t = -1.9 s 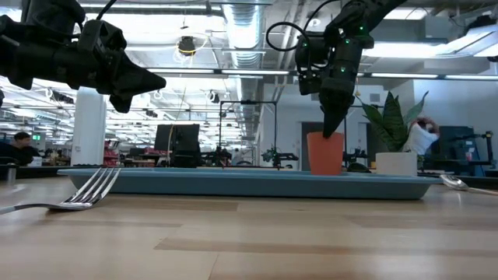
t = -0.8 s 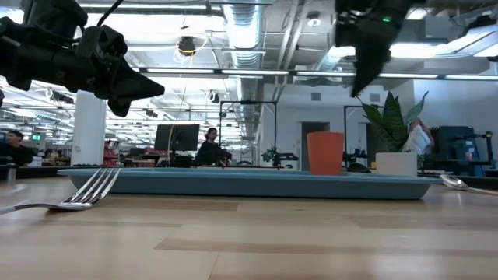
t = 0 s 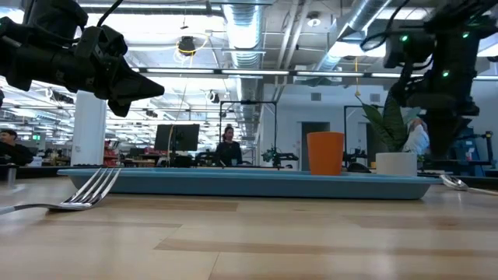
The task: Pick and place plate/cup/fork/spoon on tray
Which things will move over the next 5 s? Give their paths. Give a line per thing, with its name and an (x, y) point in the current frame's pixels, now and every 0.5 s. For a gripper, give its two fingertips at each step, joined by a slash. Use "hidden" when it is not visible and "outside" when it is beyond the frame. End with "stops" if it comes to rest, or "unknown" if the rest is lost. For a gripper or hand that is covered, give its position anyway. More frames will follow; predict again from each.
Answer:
metal spoon: (472, 187) (472, 187) (472, 187) (473, 178) (471, 180) (424, 140) (355, 117) (273, 107) (191, 97) (141, 126) (141, 157)
robot's left gripper: (164, 90)/(164, 90) (163, 91)/(163, 91) (163, 91)/(163, 91) (163, 91)/(163, 91) (163, 91)/(163, 91) (157, 86)/(157, 86) (158, 83)/(158, 83) (152, 88)/(152, 88) (136, 82)/(136, 82) stops
robot's right gripper: (438, 156)/(443, 156) (440, 170)/(453, 169) (452, 179)/(463, 179) (457, 185)/(462, 185) (447, 177)/(448, 177) (407, 137)/(407, 137) (356, 72)/(356, 72) (266, 35)/(266, 35) (193, 62)/(193, 62) (158, 109)/(158, 109) (157, 137)/(157, 137)

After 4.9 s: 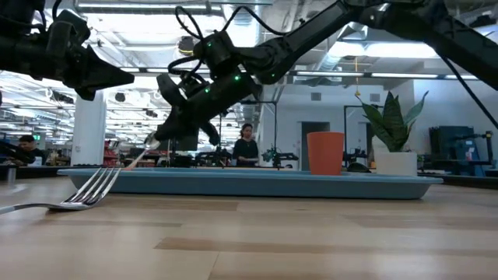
metal spoon: (139, 156) (147, 163) (154, 168) (161, 169) (168, 170) (172, 171) stops
robot's left gripper: (133, 79)/(133, 79) (133, 79)/(133, 79) (133, 79)/(133, 79) (133, 79)/(133, 79) (133, 79)/(133, 79) (133, 80)/(133, 80) (133, 81)/(133, 81) (133, 82)/(133, 81) (133, 91)/(133, 91) (133, 123)/(133, 123) (142, 144)/(142, 144)
robot's right gripper: (154, 135)/(154, 135) (160, 145)/(160, 146) (165, 159)/(165, 159) (171, 162)/(171, 162) (175, 167)/(175, 167) (178, 171)/(181, 172) (176, 168)/(182, 170) (168, 152)/(171, 153) (179, 155)/(179, 155) (200, 124)/(200, 124) (258, 34)/(258, 34)

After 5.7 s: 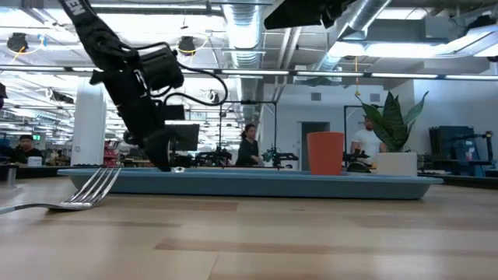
salmon pink plate: hidden hidden hidden hidden hidden hidden hidden (489, 185) (477, 108) (403, 68) (280, 100)
blue tray: (250, 183) (250, 183) (250, 183) (250, 183) (250, 183) (250, 183) (250, 183) (250, 183) (240, 182) (233, 182) (233, 182)
robot's left gripper: (168, 172)/(168, 172) (173, 168)/(173, 168) (179, 129)/(179, 129) (160, 85)/(160, 85) (154, 77)/(154, 77) (154, 78)/(154, 77) (153, 80)/(153, 80) (153, 82)/(153, 82) stops
robot's right gripper: (265, 25)/(265, 25) (265, 25)/(265, 25) (248, 55)/(248, 55) (241, 92)/(241, 92) (378, 133)/(378, 133) outside outside outside outside outside (292, 97)/(291, 96)

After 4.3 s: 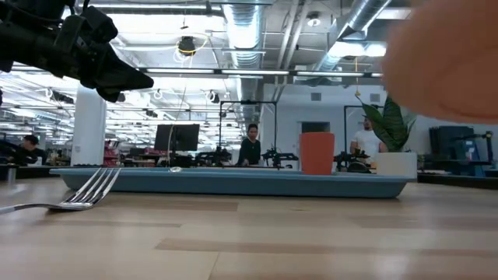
salmon pink plate: (471, 62) (300, 78) (251, 135) (251, 146) (252, 158) (253, 163) (254, 167) stops
robot's left gripper: (153, 82)/(153, 82) (153, 83)/(153, 83) (153, 85)/(153, 85) (153, 85)/(153, 85) (153, 85)/(153, 85) (153, 85)/(153, 85) (152, 86)/(152, 86) (152, 86)/(152, 85) (148, 84)/(148, 84) (132, 67)/(132, 67) (136, 75)/(135, 75)
robot's right gripper: outside (320, 46)/(319, 47) (271, 132)/(271, 132) (268, 160)/(268, 160) (269, 164)/(269, 163) (268, 164)/(268, 164) (265, 165)/(264, 163) (274, 152)/(269, 145) (274, 109)/(273, 109) (255, 110)/(255, 109) (282, 93)/(282, 93)

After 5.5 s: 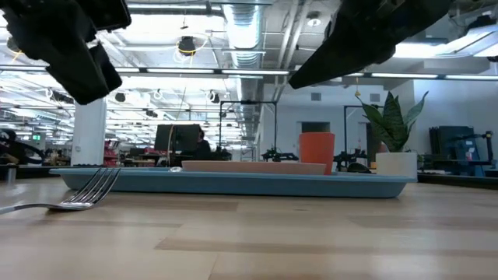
metal fork: (61, 198) (61, 198) (61, 198) (65, 199) (68, 200) (56, 198) (40, 193) (30, 191) stops
robot's left gripper: (105, 94)/(101, 89) (33, 136)/(22, 114) (15, 209)/(9, 209) (18, 189)/(21, 180) (49, 198)/(56, 191) (22, 219)/(16, 220) outside outside outside outside outside
robot's right gripper: (293, 83)/(293, 83) (296, 83)/(295, 83) (300, 85)/(299, 85) (302, 88)/(302, 89) (304, 97)/(303, 97) (306, 98)/(306, 98) (308, 99)/(307, 100) (307, 99)/(307, 99) (308, 98)/(308, 99) stops

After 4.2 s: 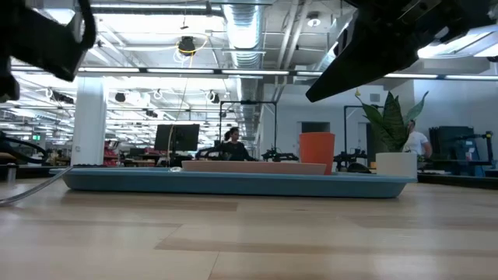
metal fork: (30, 191) (30, 191) (30, 191) (30, 191) (30, 191) (28, 187) (27, 157) (69, 108) (134, 139) (143, 142) (141, 161)
robot's left gripper: outside outside outside outside outside outside outside (129, 115)/(129, 115) (153, 134)/(153, 134) (154, 140)/(154, 140) (146, 161)/(147, 161)
robot's right gripper: (310, 97)/(310, 98) (311, 96)/(311, 96) (311, 95)/(310, 96) (311, 95)/(310, 96) (310, 95)/(310, 95) (310, 95)/(310, 95) (310, 95)/(310, 95) (311, 95)/(310, 95) (314, 97)/(314, 97) (318, 109)/(318, 109) (319, 114)/(319, 114)

